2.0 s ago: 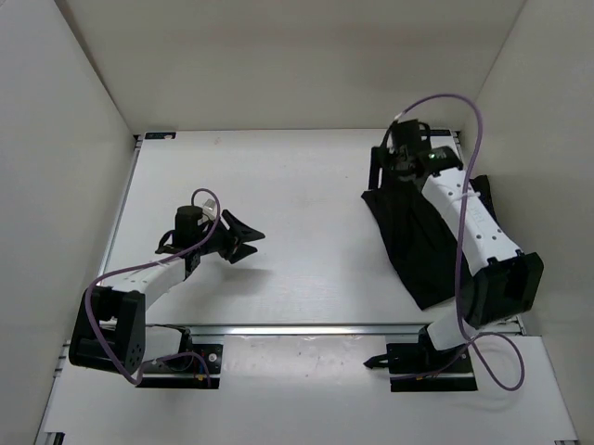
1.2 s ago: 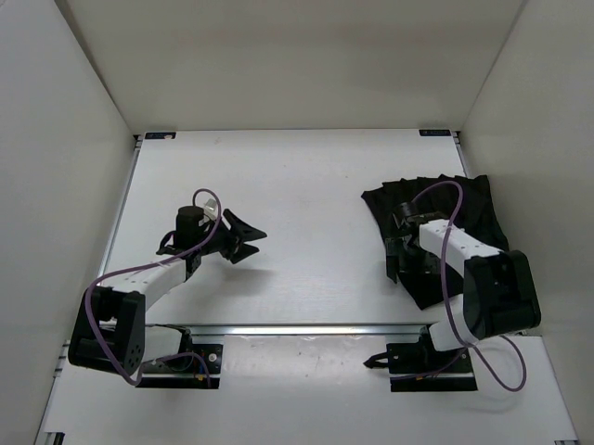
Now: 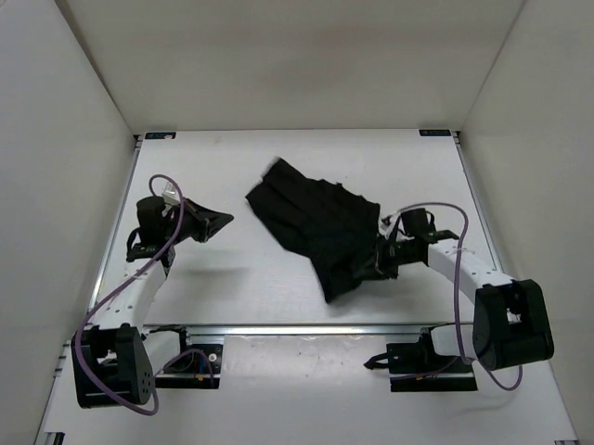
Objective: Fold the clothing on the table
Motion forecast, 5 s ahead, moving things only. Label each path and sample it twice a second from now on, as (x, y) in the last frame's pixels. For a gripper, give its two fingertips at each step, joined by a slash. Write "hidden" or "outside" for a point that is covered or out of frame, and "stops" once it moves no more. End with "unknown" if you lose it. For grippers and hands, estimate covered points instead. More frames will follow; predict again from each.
black pleated skirt: (321, 225) (339, 233) (332, 236) (294, 249) (292, 249) (294, 248) (300, 240) (315, 206) (331, 231) (333, 235) (328, 226)
robot's left gripper: (232, 217)/(232, 217) (306, 222)/(314, 215) (320, 240)/(324, 238) (276, 253)/(283, 247) (300, 228)/(311, 220) (308, 246)/(313, 242) (310, 224)/(310, 224) (275, 178)/(277, 176) (288, 234)/(297, 223) (286, 220)/(297, 210) (299, 215)/(299, 215)
robot's right gripper: (355, 276)/(355, 276) (364, 290)/(364, 290) (365, 292)/(365, 292) (361, 281)/(368, 282) (363, 265)/(376, 268) (364, 275)/(376, 278) (358, 260)/(358, 260) (341, 218)/(341, 218) (361, 288)/(361, 288) (360, 287)/(360, 287) (363, 280)/(363, 280)

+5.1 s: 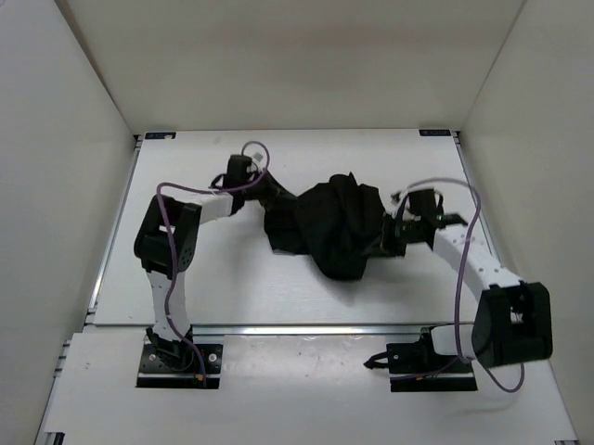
black pleated skirt: (327, 223) (315, 150) (311, 202) (312, 202) (313, 200) (314, 199) (312, 204) (308, 218) (311, 233) (319, 215) (320, 216)
robot's left gripper: (296, 196)/(296, 196) (236, 110)/(236, 110) (243, 119)/(243, 119) (242, 155)/(243, 154) (241, 264)/(250, 255) (249, 256)/(261, 246) (260, 223)/(260, 223) (252, 280)/(252, 280) (255, 215)/(261, 209) (249, 226)/(257, 213) (256, 235)/(264, 225)
robot's right gripper: (364, 251)/(364, 251) (379, 164)/(379, 164) (363, 149)/(363, 149) (372, 157)/(372, 157) (376, 250)/(392, 256) (361, 255)/(374, 260) (365, 235)/(365, 235) (367, 288)/(367, 288) (373, 203)/(376, 205) (385, 217)/(397, 224) (380, 234)/(388, 240)

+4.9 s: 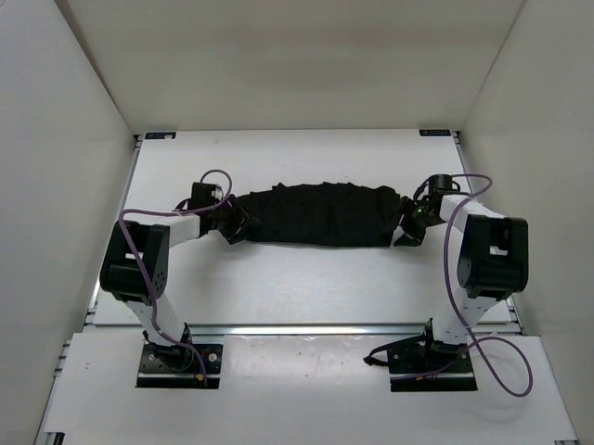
black pleated skirt: (319, 215) (324, 221) (310, 226) (295, 233) (303, 234) (345, 231) (350, 229) (340, 230) (337, 229) (336, 231) (334, 236)
robot's left gripper: (251, 235)/(262, 222) (264, 244)/(264, 243) (277, 252)/(278, 251) (272, 251)/(273, 250) (267, 254)/(270, 251) (255, 231)/(257, 228) (255, 232)/(257, 228) (255, 245)/(257, 242) (277, 240)/(279, 237) (295, 239)/(297, 237) (293, 246)/(296, 243)
robot's right gripper: (382, 233)/(393, 241) (395, 239)/(395, 239) (339, 198)/(339, 198) (275, 246)/(275, 246) (279, 249)/(279, 249) (346, 242)/(346, 242) (322, 235)/(322, 235) (303, 246)/(316, 239) (317, 224)/(328, 222) (324, 242)/(324, 242) (308, 241)/(310, 240)

